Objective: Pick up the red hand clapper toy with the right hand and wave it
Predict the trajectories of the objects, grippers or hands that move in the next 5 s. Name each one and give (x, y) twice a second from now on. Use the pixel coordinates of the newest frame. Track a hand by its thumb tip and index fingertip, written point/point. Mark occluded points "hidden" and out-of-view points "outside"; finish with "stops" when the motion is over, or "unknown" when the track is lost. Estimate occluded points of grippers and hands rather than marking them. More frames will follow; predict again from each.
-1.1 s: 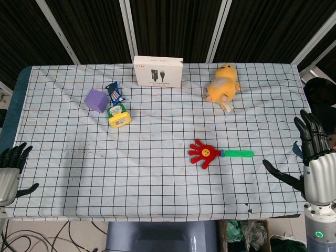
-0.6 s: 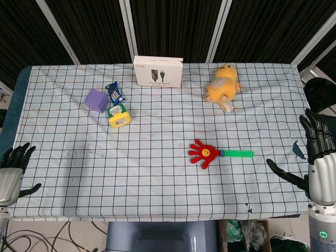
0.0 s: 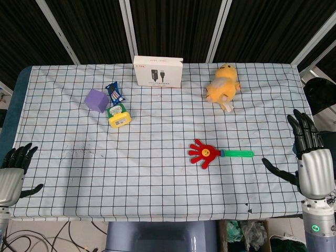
red hand clapper toy: (214, 154) (214, 154) (214, 154) (214, 154) (214, 154) (214, 154) (212, 154) (211, 153) (208, 152) (201, 152) (197, 145)
left robot hand: (43, 185)/(38, 147) (45, 186)/(40, 148) (45, 187)/(40, 149) (44, 185)/(38, 147) (42, 183)/(35, 145) (42, 182)/(34, 143) (42, 182)/(34, 143) (43, 183)/(35, 144) (42, 183)/(34, 144) stops
right robot hand: (263, 159)/(288, 115) (248, 157)/(255, 118) (240, 161)/(238, 136) (237, 165)/(235, 147) (226, 162)/(225, 148) (219, 159)/(219, 149) (217, 159)/(217, 150) (215, 157)/(215, 149) (212, 156)/(212, 148) (205, 156)/(205, 148) (200, 152)/(201, 143)

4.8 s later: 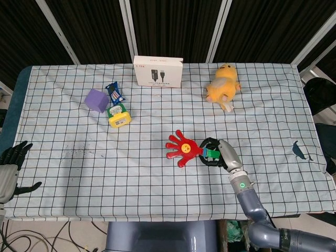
red hand clapper toy: (196, 150) (197, 139) (196, 144) (206, 146) (203, 133) (207, 139) (230, 143) (203, 134) (203, 146) (211, 160) (211, 160)
right robot hand: (201, 156)/(201, 148) (200, 146)/(202, 138) (201, 150)/(201, 141) (210, 150)/(210, 142) (206, 141)/(208, 131) (211, 145)/(212, 137) (233, 147)/(234, 138) (206, 141)/(208, 132) (206, 152)/(207, 142) (214, 163)/(215, 155) (214, 162)/(214, 154)

